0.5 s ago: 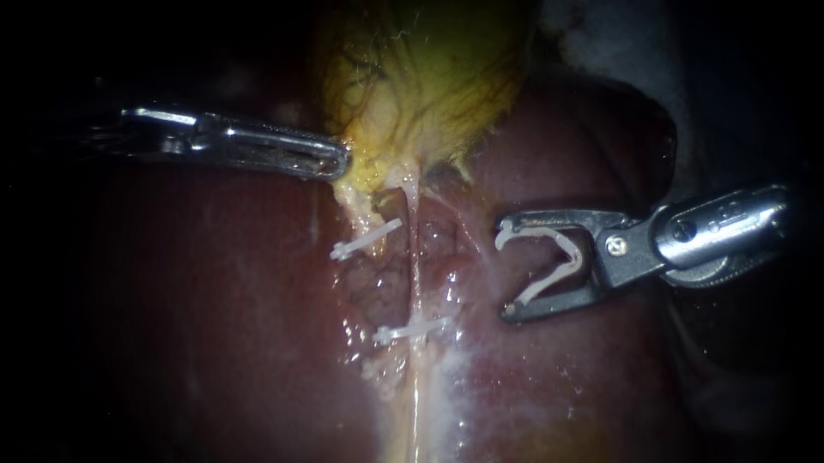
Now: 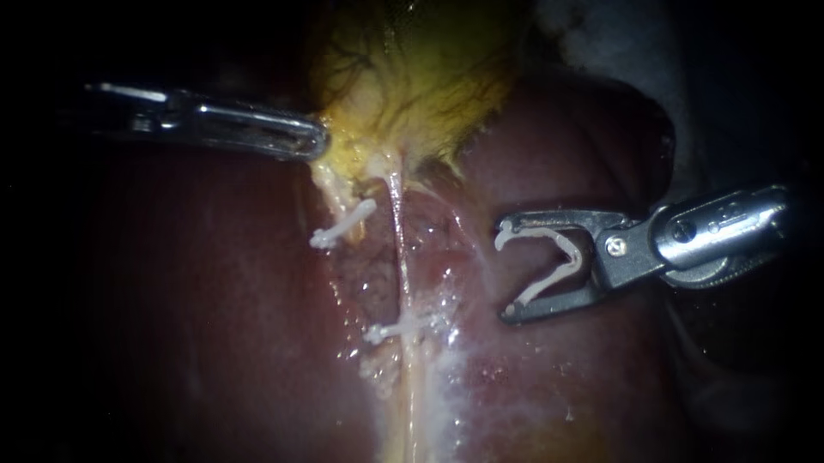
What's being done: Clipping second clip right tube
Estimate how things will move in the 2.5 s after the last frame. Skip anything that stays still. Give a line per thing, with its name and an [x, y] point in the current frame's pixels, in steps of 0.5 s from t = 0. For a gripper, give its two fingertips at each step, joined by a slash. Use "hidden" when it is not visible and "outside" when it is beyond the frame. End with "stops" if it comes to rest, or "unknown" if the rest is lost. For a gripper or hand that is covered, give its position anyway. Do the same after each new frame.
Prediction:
white surgical clip: [543, 266] [501, 268] [459, 270] [429, 281] [396, 298] [389, 313]
left gripper: [326, 132]/[321, 153] [319, 128]/[314, 148] [312, 123]/[307, 144] stops
right gripper: [500, 224]/[505, 316] [460, 231]/[459, 316] [420, 239]/[413, 316] [393, 261]/[386, 327] [358, 283]/[357, 343] [348, 298]/[353, 360]

